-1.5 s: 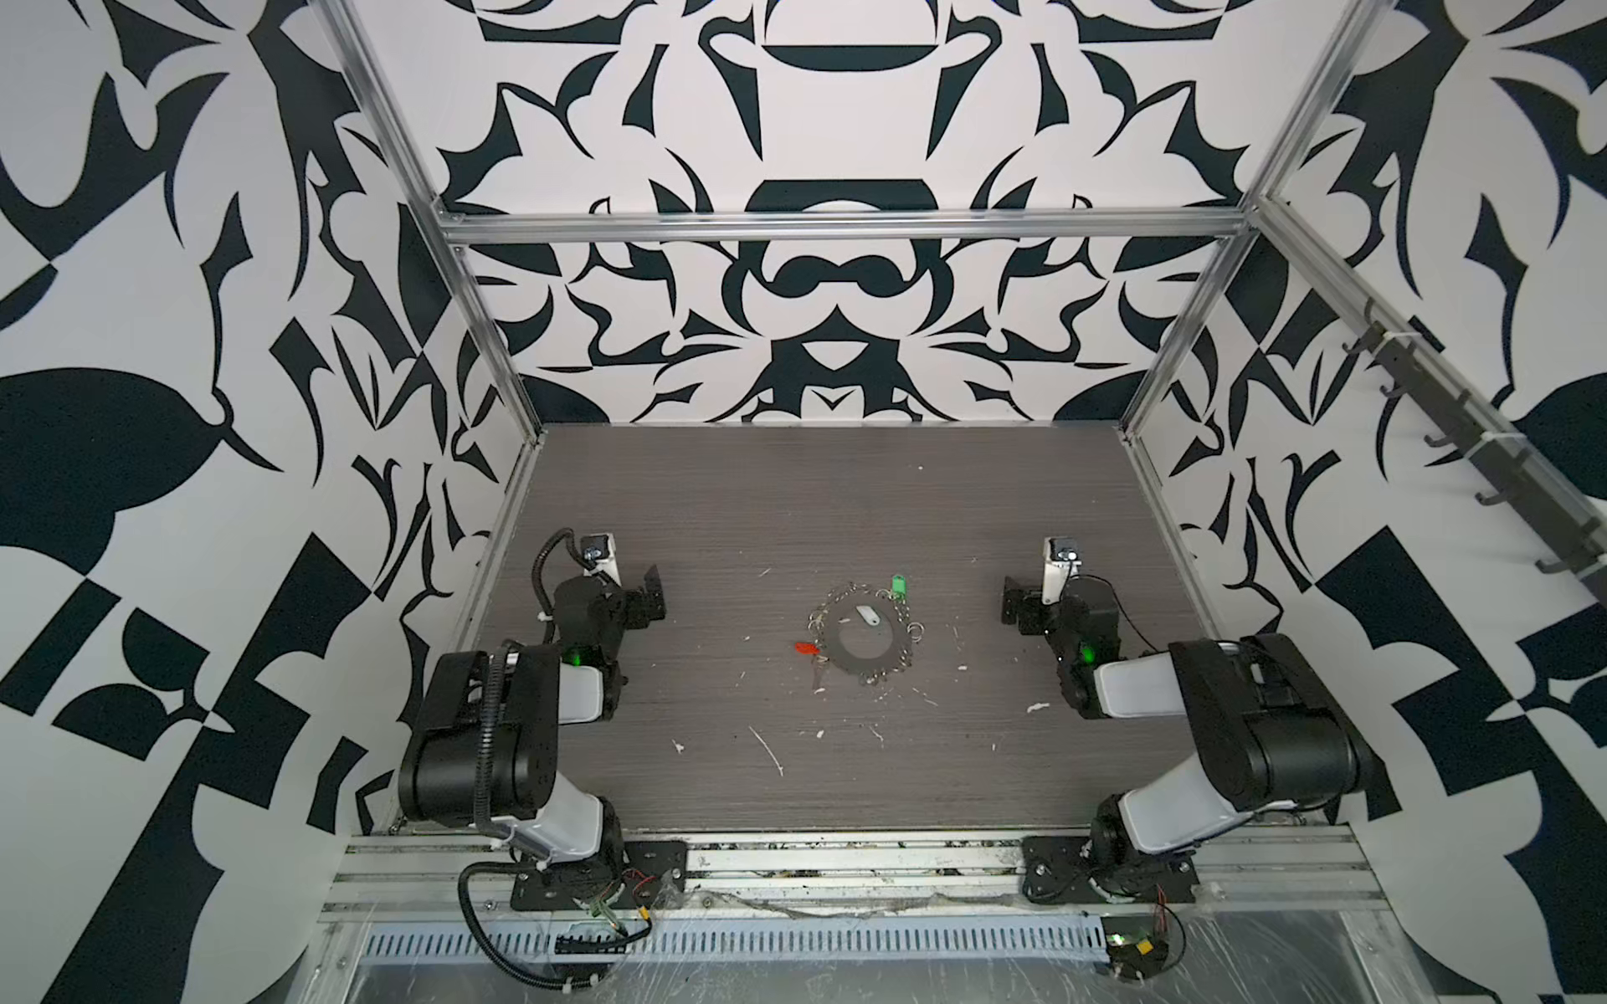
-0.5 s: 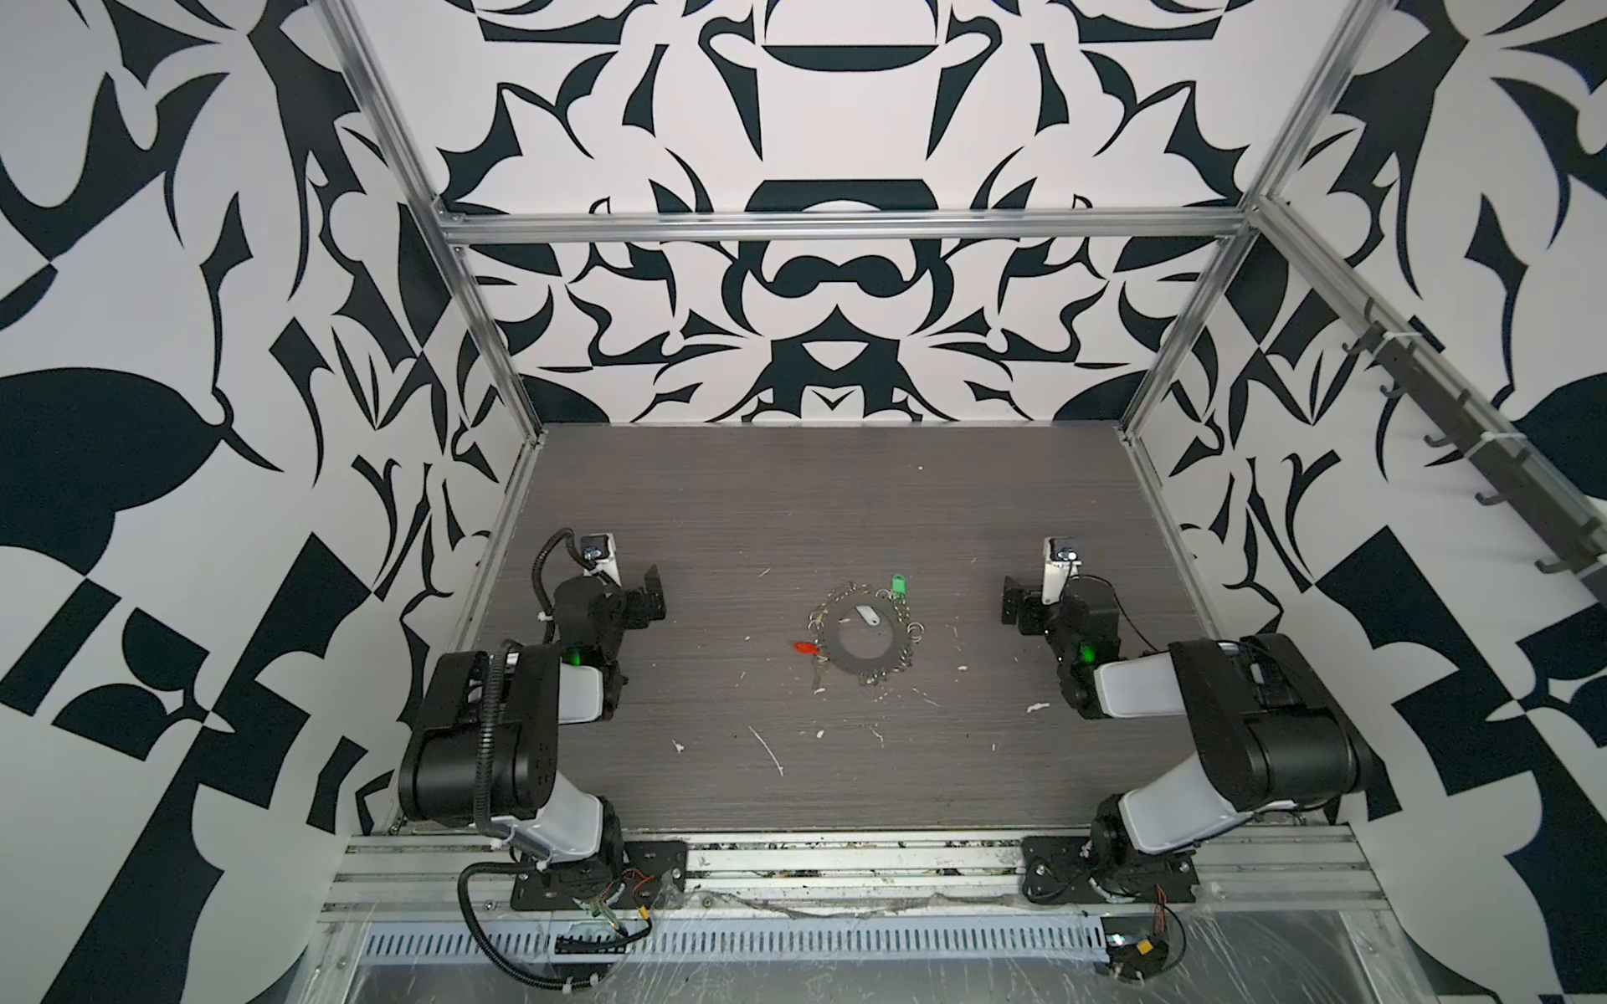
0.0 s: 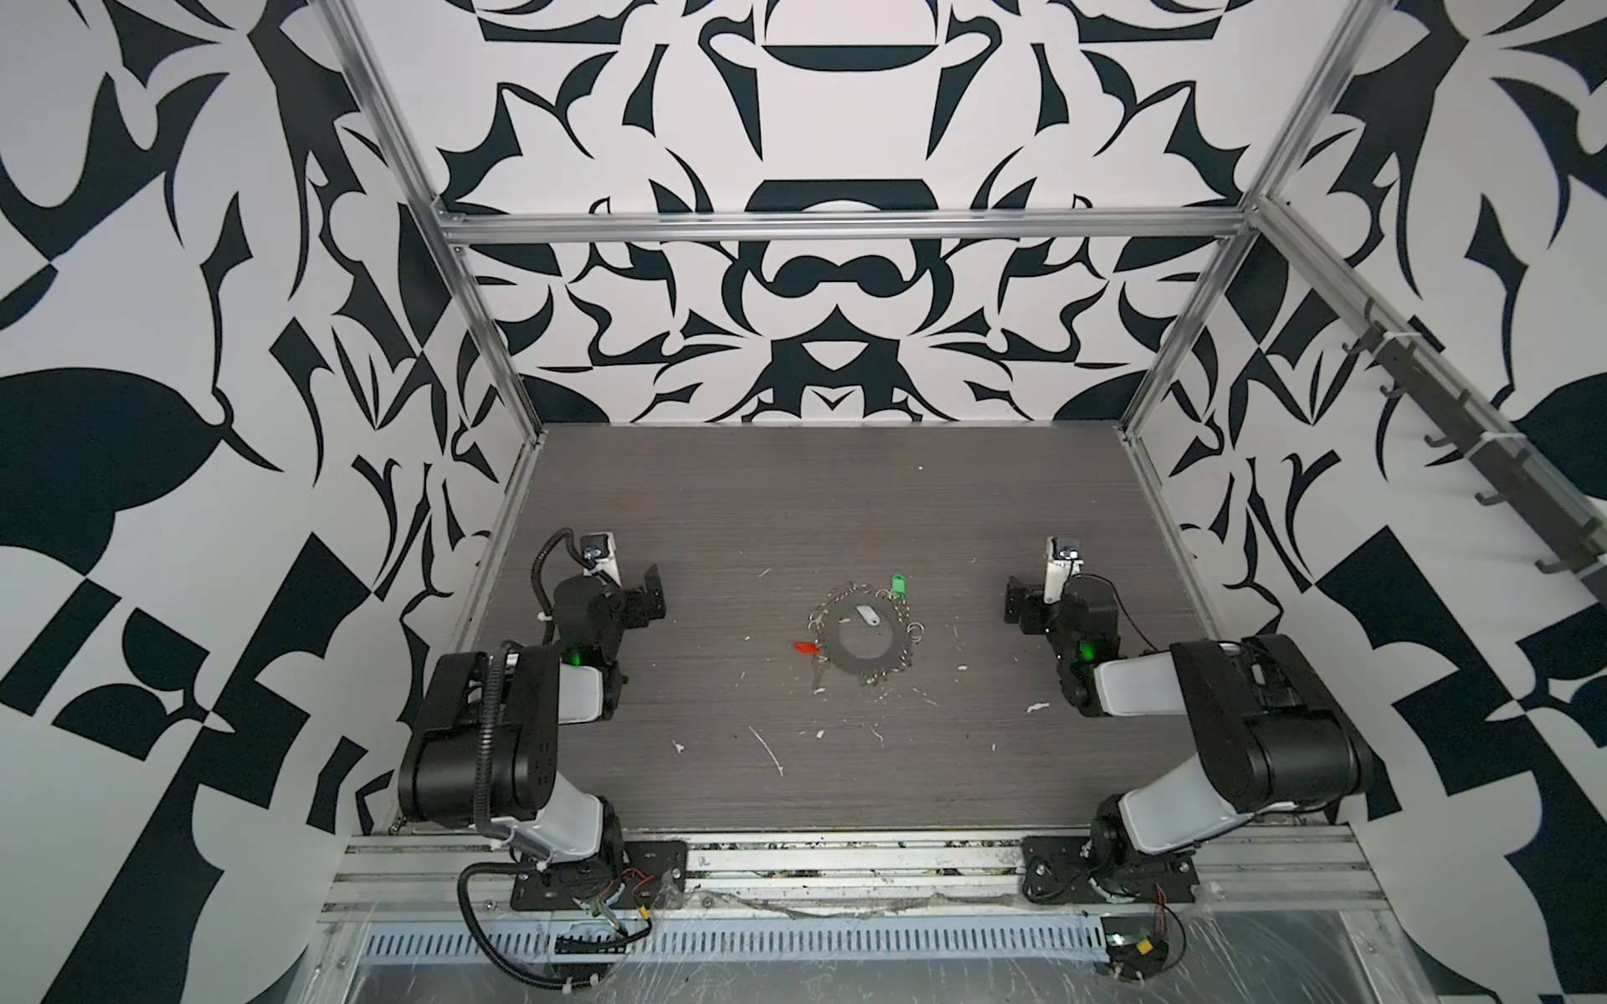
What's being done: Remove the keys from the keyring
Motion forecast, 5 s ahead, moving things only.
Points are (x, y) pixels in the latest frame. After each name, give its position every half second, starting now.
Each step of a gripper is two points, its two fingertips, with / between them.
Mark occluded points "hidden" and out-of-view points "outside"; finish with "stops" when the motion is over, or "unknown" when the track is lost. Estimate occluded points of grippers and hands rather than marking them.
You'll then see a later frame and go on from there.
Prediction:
left gripper: (653, 565)/(660, 597) (683, 549)/(684, 581) (714, 534)/(707, 564) (729, 539)/(724, 569) (733, 546)/(728, 578) (734, 548)/(729, 581) (737, 549)/(732, 581) (743, 544)/(738, 577) (758, 552)/(752, 581) (784, 572)/(776, 595) (808, 591)/(798, 608)
right gripper: (1012, 580)/(1007, 612) (977, 601)/(974, 635) (941, 622)/(941, 657) (904, 649)/(911, 686) (877, 646)/(887, 682) (869, 647)/(880, 683) (862, 650)/(873, 680) (863, 648)/(872, 672) (861, 634)/(868, 652) (854, 604)/(860, 617) (846, 575)/(851, 585)

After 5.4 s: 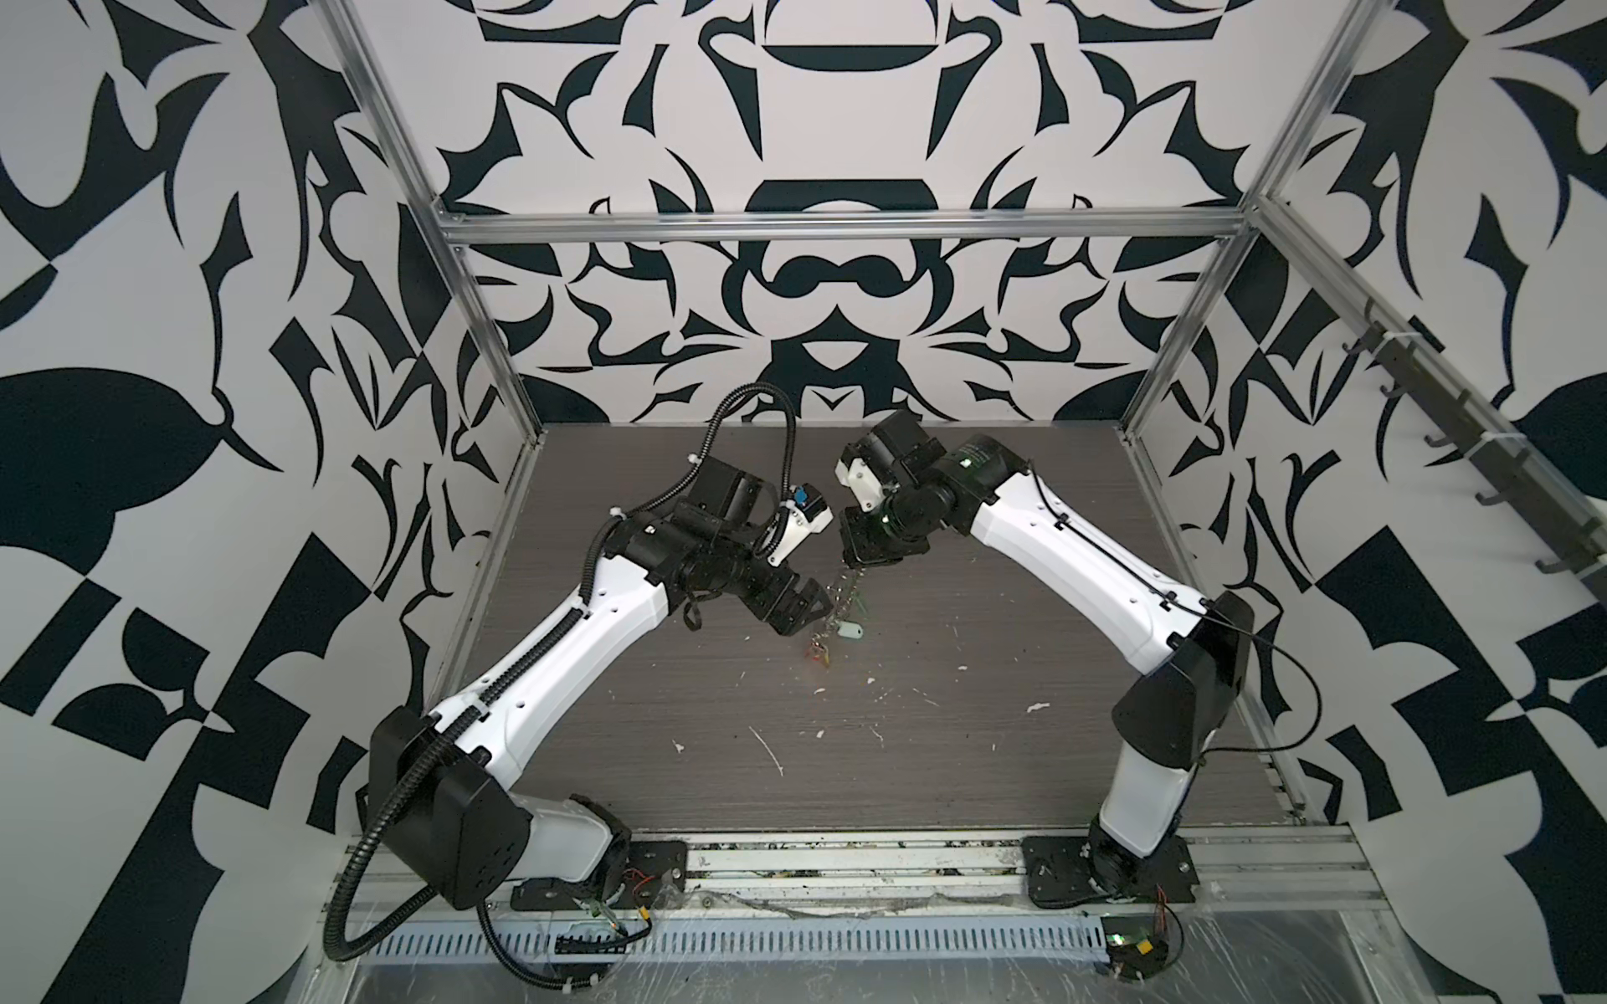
left gripper: (829, 602)/(816, 620) (836, 592)/(824, 610) (836, 586)/(824, 604) (832, 585)/(821, 600) (826, 585)/(817, 596) (824, 581)/(817, 590) (825, 574)/(820, 582) (824, 568)/(819, 576) (820, 561)/(815, 566) stops
right gripper: (846, 555)/(849, 565) (844, 545)/(846, 555) (844, 534)/(848, 546) (848, 524)/(853, 539) (854, 514)/(859, 532) (854, 540)/(862, 560) (851, 592)/(863, 612) (852, 619)/(867, 641) (860, 606)/(876, 627) (884, 567)/(891, 582) (871, 555)/(876, 565)

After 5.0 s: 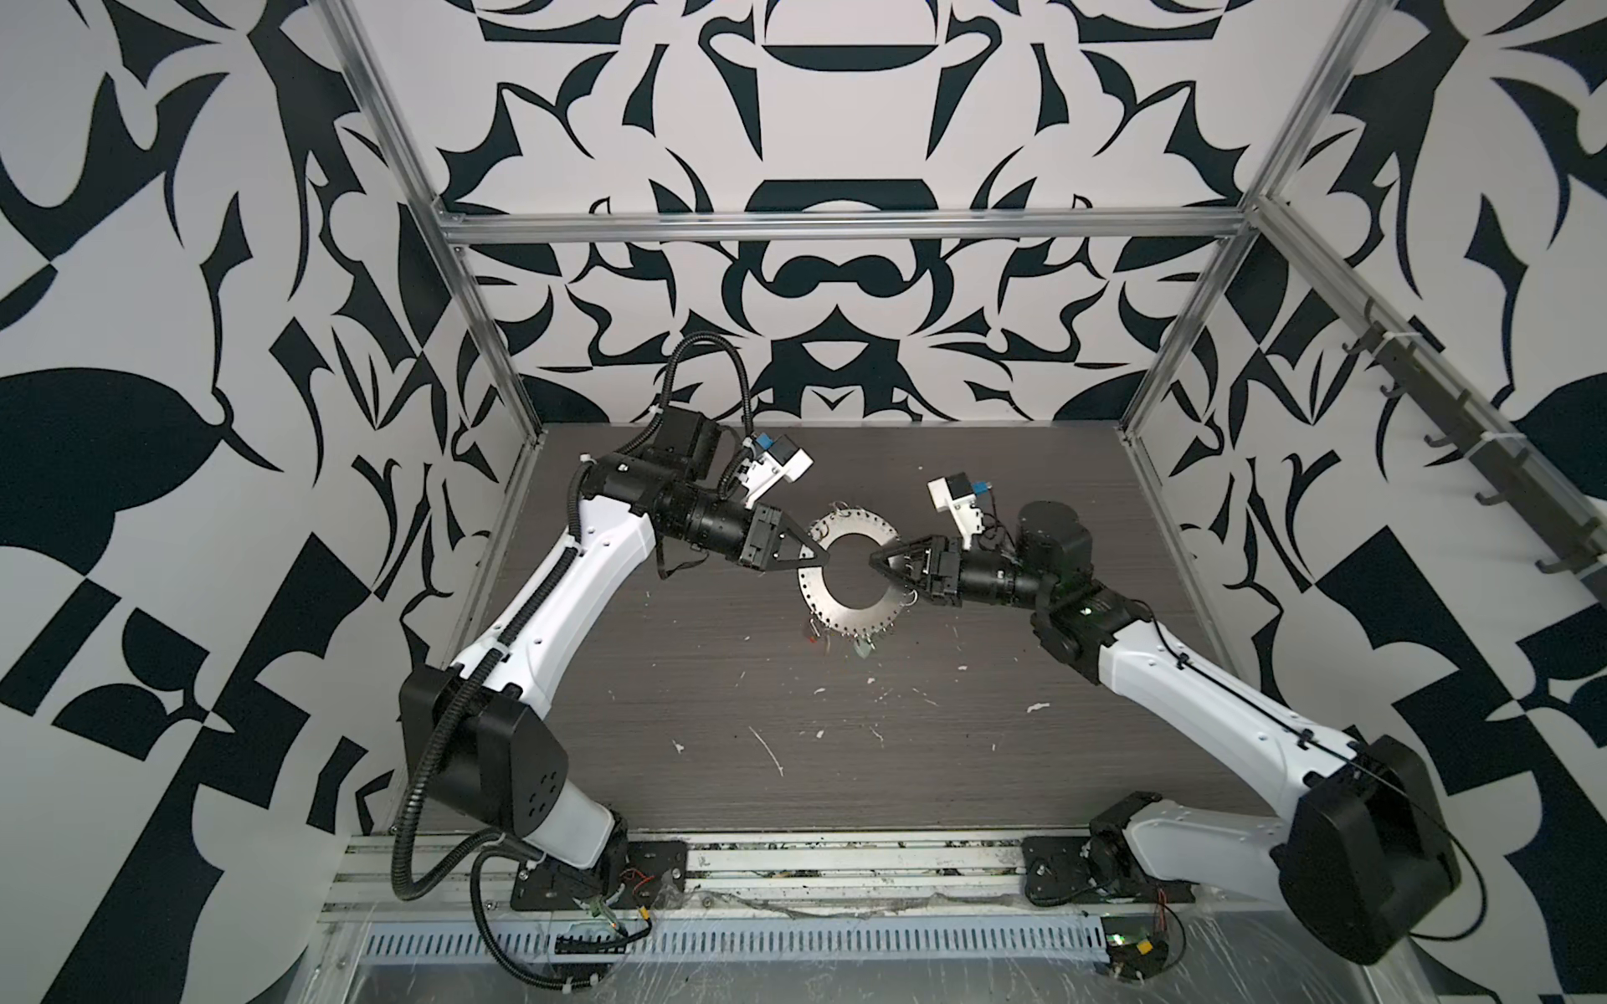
flat metal keyring with colored keys: (856, 572) (859, 567) (856, 565) (856, 525) (864, 505) (871, 502) (874, 503) (874, 506) (874, 512) (864, 520) (845, 530)
left gripper: (829, 552)/(826, 560) (826, 542)/(821, 555) (826, 542)/(821, 560) (819, 525)/(806, 540) (841, 565)/(826, 580) (867, 558)/(852, 573) (872, 549)/(857, 564) (877, 543)/(862, 558) (882, 537)/(868, 551) stops
right gripper: (871, 555)/(876, 565) (879, 555)/(881, 560) (876, 550)/(879, 557) (874, 515)/(876, 520) (879, 494)/(881, 502) (891, 494)/(893, 502) (897, 495)/(899, 503) (900, 498)/(903, 506) (906, 504)/(909, 512) (901, 509)/(904, 517) (890, 517)/(893, 525)

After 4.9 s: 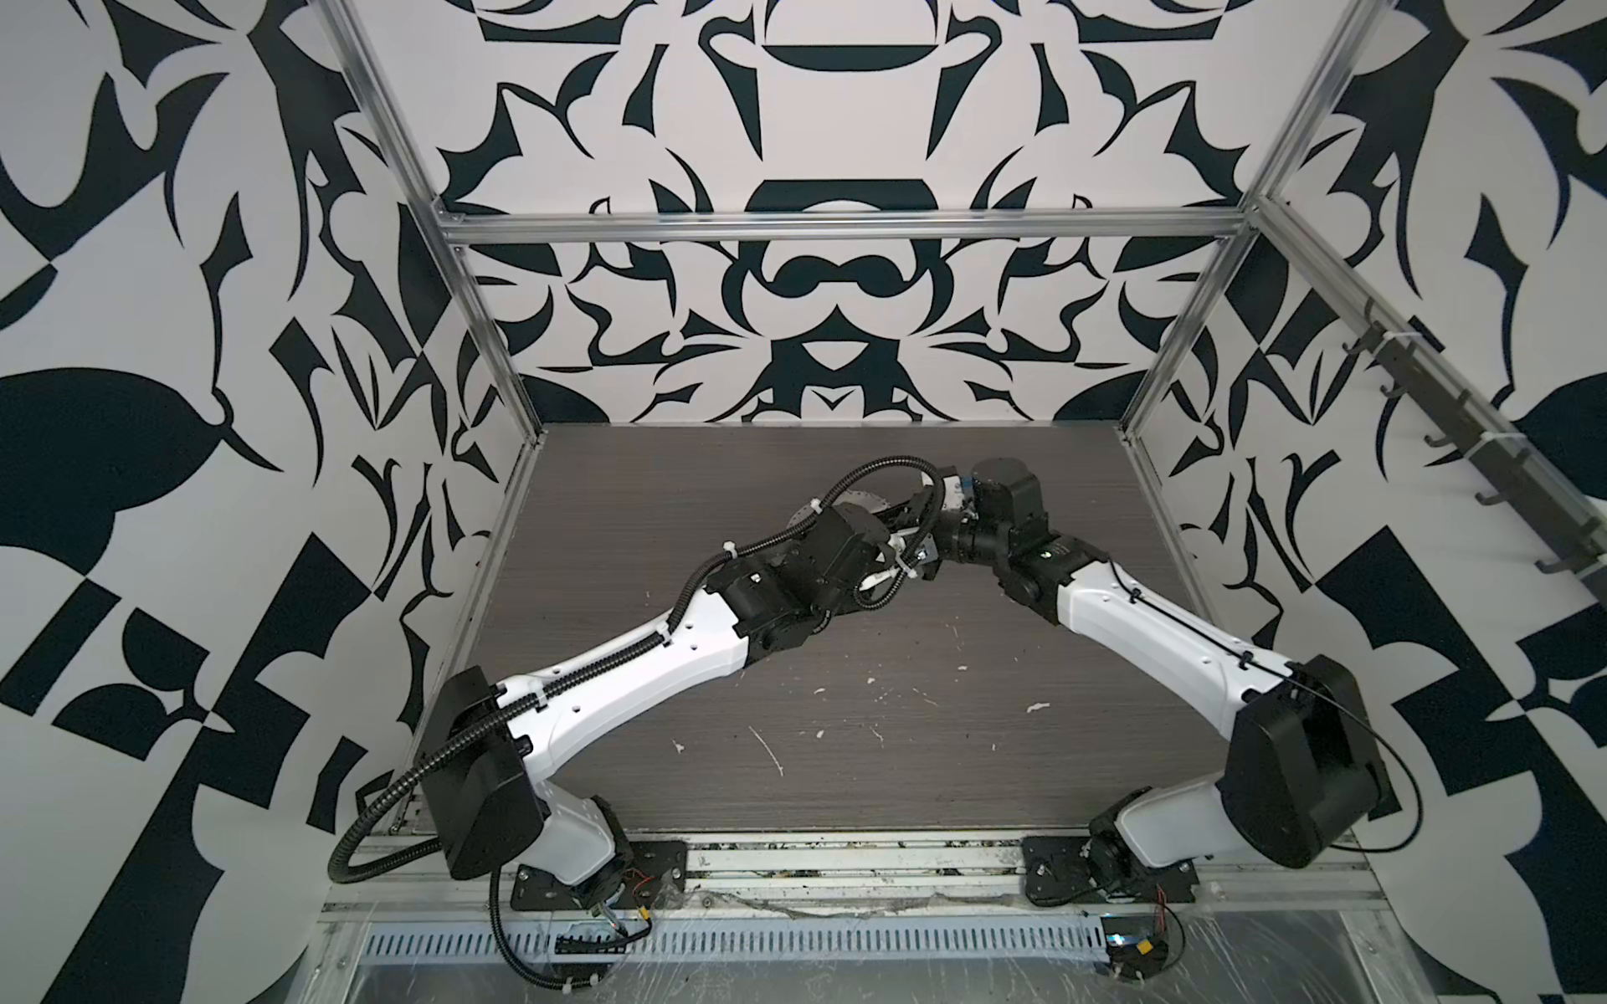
flat metal keyring with colored keys: (846, 530) (841, 532) (837, 537) (834, 542) (823, 555) (821, 562) (834, 562) (842, 563) stops
left gripper: (874, 532)/(866, 540) (869, 535)/(864, 542) (864, 546)/(859, 553) (859, 557)/(854, 565) stops
right gripper: (891, 517)/(894, 525) (886, 517)/(889, 527) (884, 512)/(889, 526) (881, 507)/(889, 525) (911, 520)/(919, 534) (914, 541)/(923, 555) (878, 576)/(889, 592) (852, 596)/(865, 614) stops

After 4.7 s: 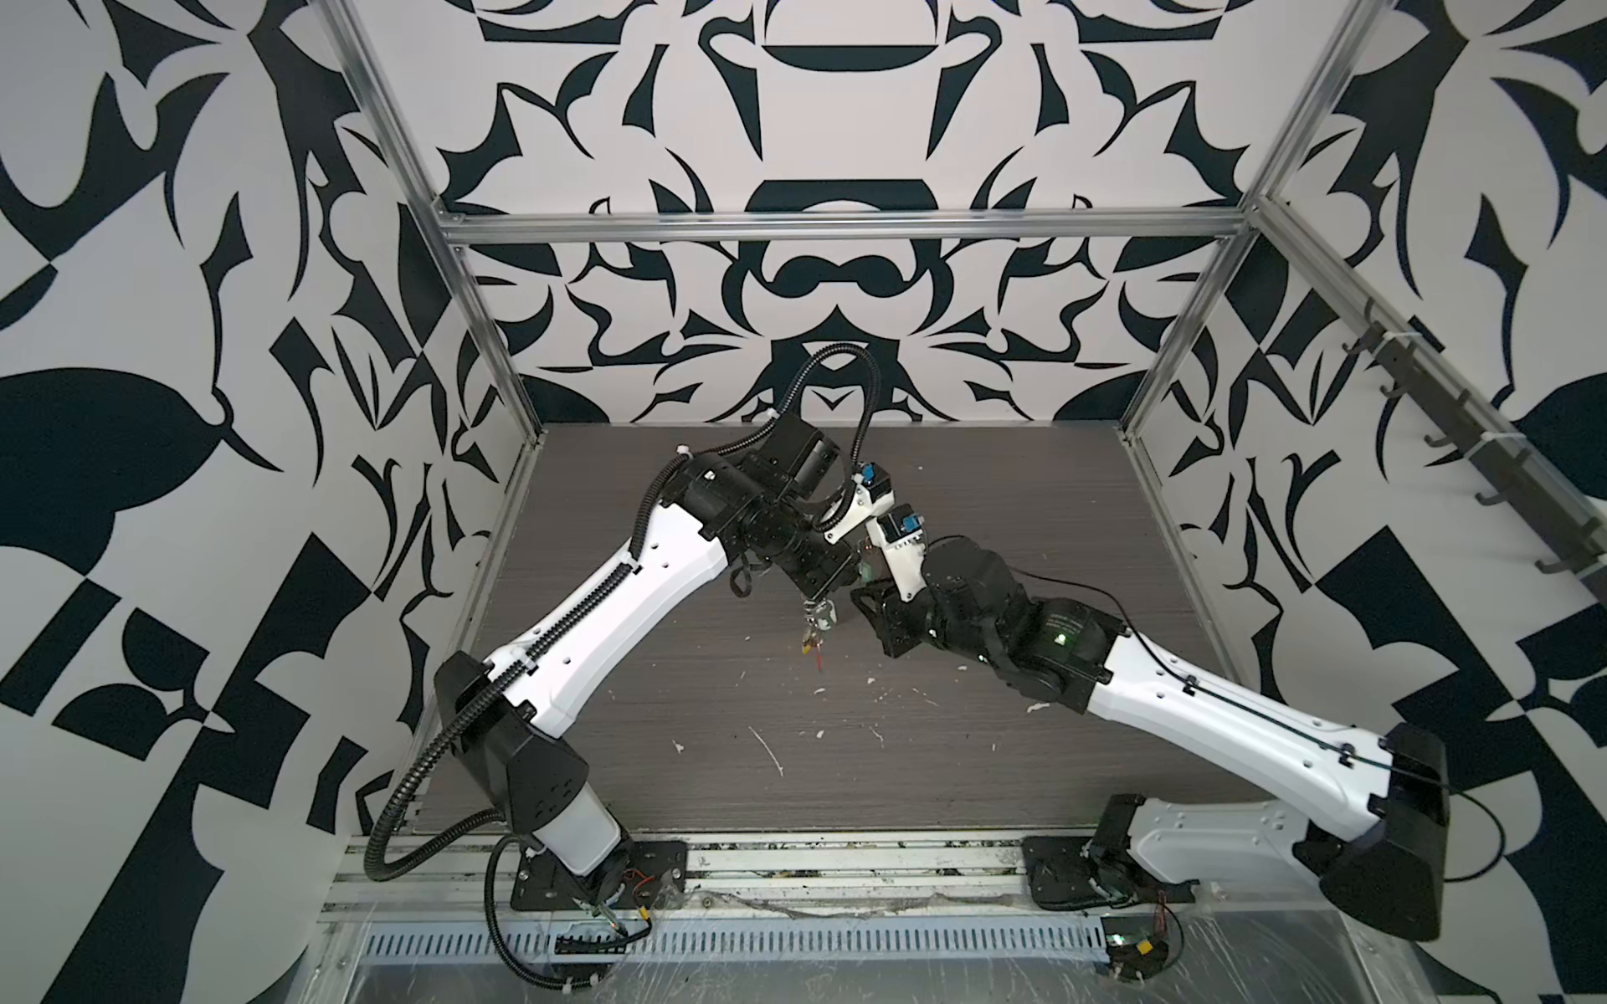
right gripper: (851, 590)/(861, 607) (853, 587)/(863, 603) (855, 584)/(865, 599) (865, 576)/(874, 591) (865, 572)/(872, 585) (862, 569)/(870, 581) (875, 555)/(881, 568) (899, 536)/(901, 546) (893, 543)/(896, 551) (879, 548)/(882, 556) (873, 544)/(875, 551)

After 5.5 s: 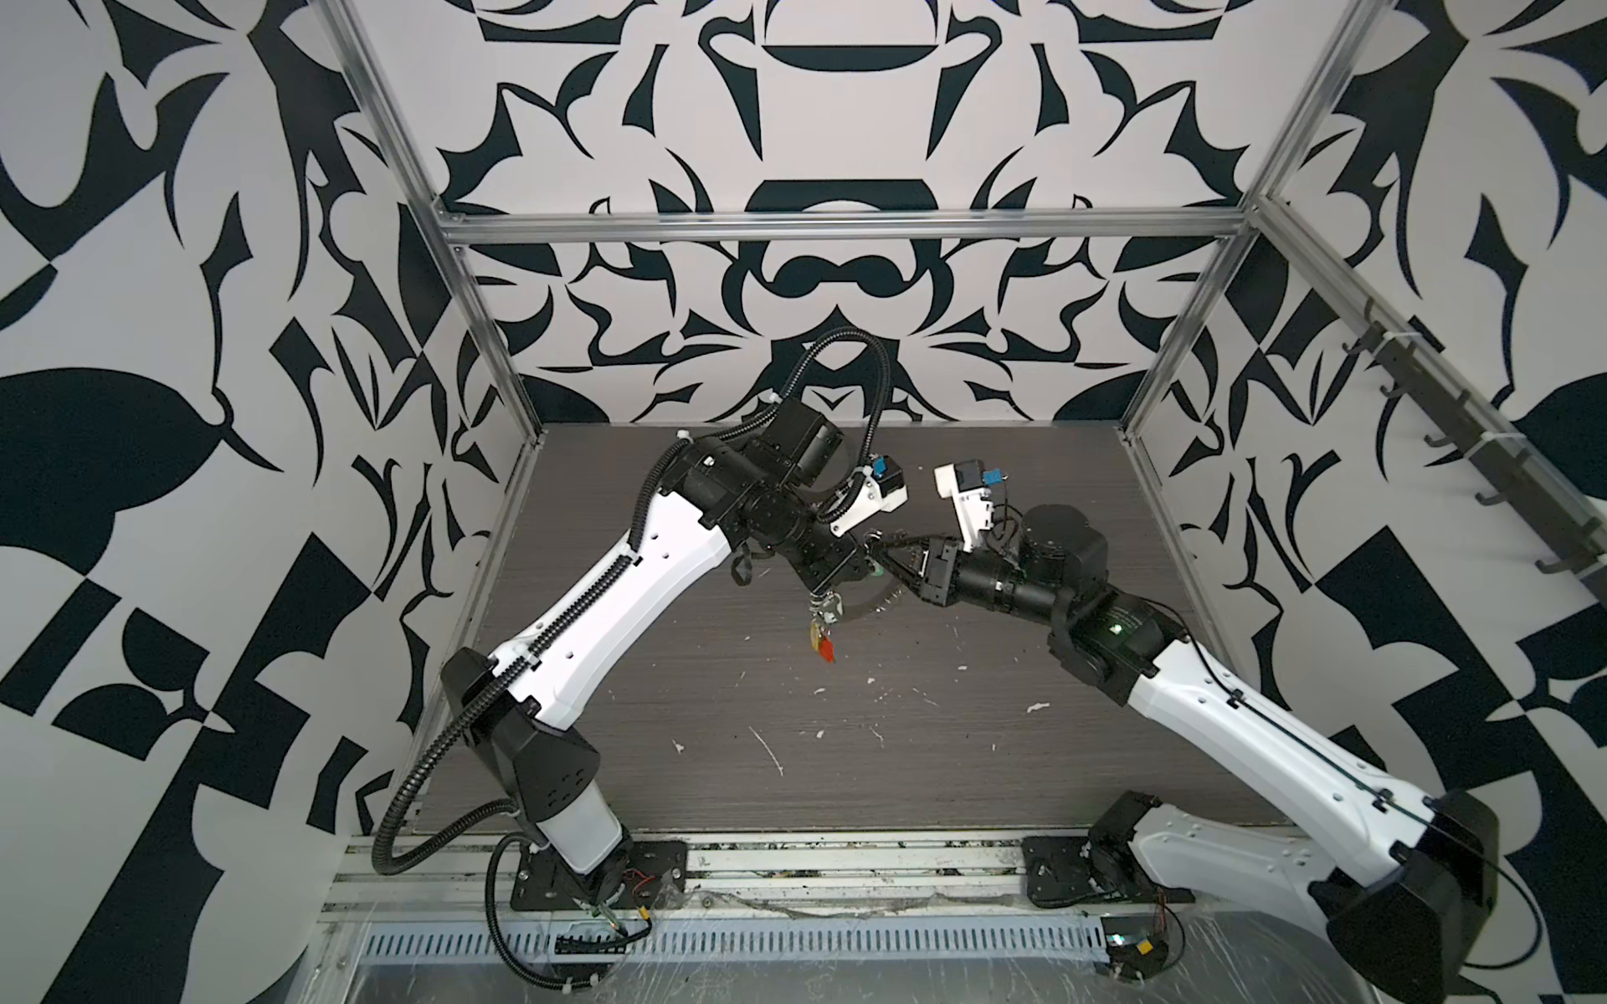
flat metal keyring with colored keys: (861, 575) (861, 575) (861, 575) (861, 575) (861, 577) (865, 579) (874, 580) (880, 574) (897, 580) stops
left gripper: (869, 565)/(864, 572) (869, 565)/(864, 572) (869, 565)/(864, 572) (869, 567)/(864, 575) (871, 569)/(866, 579) (875, 572)/(866, 584) (876, 574)/(864, 587) (874, 573)/(862, 587) (874, 561)/(862, 576) (894, 551)/(885, 563) (907, 547)/(899, 557)
right gripper: (869, 540)/(871, 547) (869, 540)/(871, 547) (871, 540)/(874, 547) (871, 540)/(874, 547) (871, 544)/(874, 551) (877, 547)/(880, 554) (885, 549)/(887, 557) (892, 542)/(895, 549) (905, 542)/(907, 550) stops

